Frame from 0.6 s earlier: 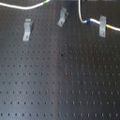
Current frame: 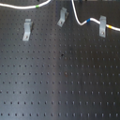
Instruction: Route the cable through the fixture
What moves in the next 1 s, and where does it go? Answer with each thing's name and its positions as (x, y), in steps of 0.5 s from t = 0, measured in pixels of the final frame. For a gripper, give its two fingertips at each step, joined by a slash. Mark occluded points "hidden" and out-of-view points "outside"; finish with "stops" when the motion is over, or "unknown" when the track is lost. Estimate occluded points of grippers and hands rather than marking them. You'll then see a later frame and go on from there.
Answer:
white cable with colored bands: (62, 13) (61, 13) (60, 13)
robot gripper: outside (33, 7)/(38, 12) (30, 14)/(35, 18)

